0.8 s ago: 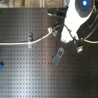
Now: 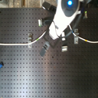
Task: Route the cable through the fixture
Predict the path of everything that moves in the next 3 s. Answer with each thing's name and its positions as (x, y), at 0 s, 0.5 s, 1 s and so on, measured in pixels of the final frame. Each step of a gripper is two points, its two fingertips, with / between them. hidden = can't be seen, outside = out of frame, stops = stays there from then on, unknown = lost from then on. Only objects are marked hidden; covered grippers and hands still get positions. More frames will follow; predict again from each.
robot's right gripper: (60, 26)/(60, 25) (56, 26)/(56, 25) (55, 25)/(55, 25) (54, 25)/(55, 25) (54, 25)/(55, 25) (54, 22)/(55, 22) (51, 23)/(52, 22)

